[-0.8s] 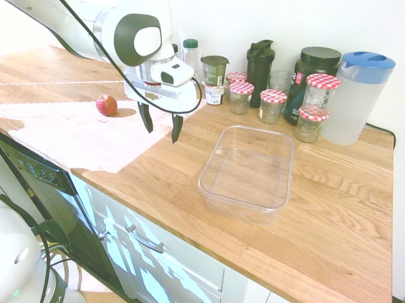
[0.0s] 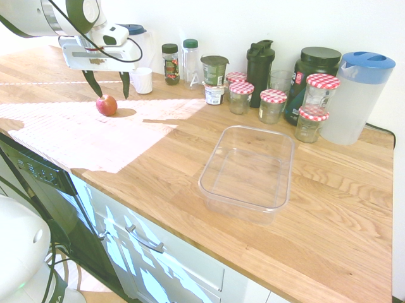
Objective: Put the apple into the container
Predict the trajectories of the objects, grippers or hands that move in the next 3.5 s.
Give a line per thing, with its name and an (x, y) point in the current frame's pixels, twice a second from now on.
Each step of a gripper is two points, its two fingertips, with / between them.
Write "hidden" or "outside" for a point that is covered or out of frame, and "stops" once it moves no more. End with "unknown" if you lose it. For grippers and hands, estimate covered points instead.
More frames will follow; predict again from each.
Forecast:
red apple: (106, 105) (106, 105) (107, 105) (110, 105) (112, 87) (179, 83) (229, 121) (246, 152)
gripper: (128, 96)/(104, 95) (113, 91)/(90, 93) (122, 105)/(100, 107) (124, 107)/(104, 109) (124, 93)/(106, 93) (189, 83)/(170, 80) (243, 132)/(221, 124) (267, 164)/(244, 153)

